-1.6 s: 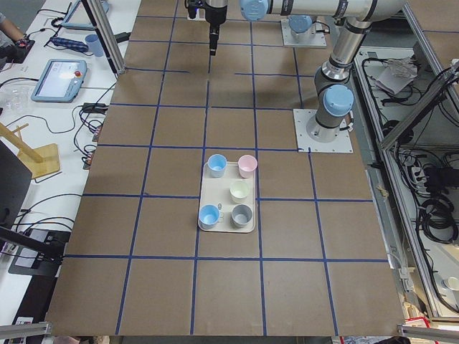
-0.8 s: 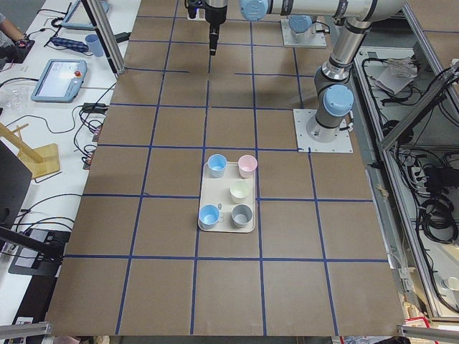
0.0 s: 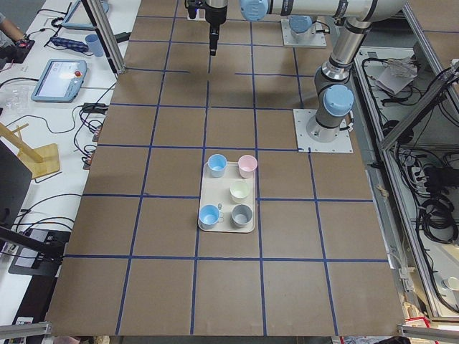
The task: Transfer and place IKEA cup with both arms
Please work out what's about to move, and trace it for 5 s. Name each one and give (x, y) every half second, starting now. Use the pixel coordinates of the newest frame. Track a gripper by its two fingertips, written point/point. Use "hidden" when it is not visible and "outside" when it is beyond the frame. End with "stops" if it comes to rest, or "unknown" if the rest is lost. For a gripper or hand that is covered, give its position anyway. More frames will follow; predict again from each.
robot's left gripper: (213, 56)/(214, 42) (213, 56)/(214, 42) (213, 56)/(213, 40) (216, 48)/(212, 26) (216, 35)/(210, 12) (210, 20)/outside (210, 4)/outside outside outside outside outside

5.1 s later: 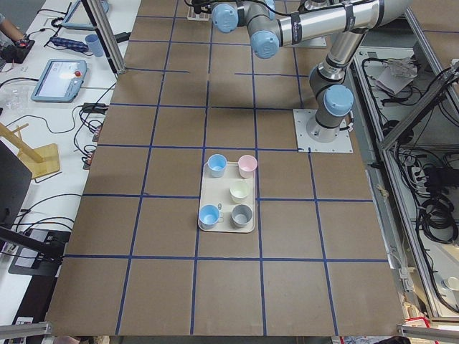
yellow cup: hidden hidden hidden hidden (212, 65) (207, 108) (202, 150) (205, 171) (211, 180) (216, 188) (215, 187)
robot's left gripper: outside outside outside (214, 10)/(214, 10) (211, 58)/(211, 58) (204, 99)/(204, 98) (202, 142)/(202, 141) (207, 173)/(207, 172) (212, 179)/(212, 178) (212, 186)/(214, 176) (209, 178)/(215, 158)

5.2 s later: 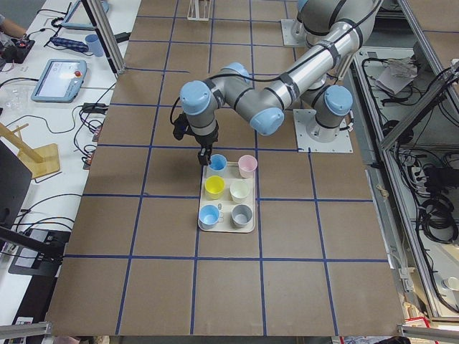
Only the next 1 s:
robot's left gripper: (209, 162)/(215, 141) (208, 112)/(214, 94) (212, 76)/(215, 60)

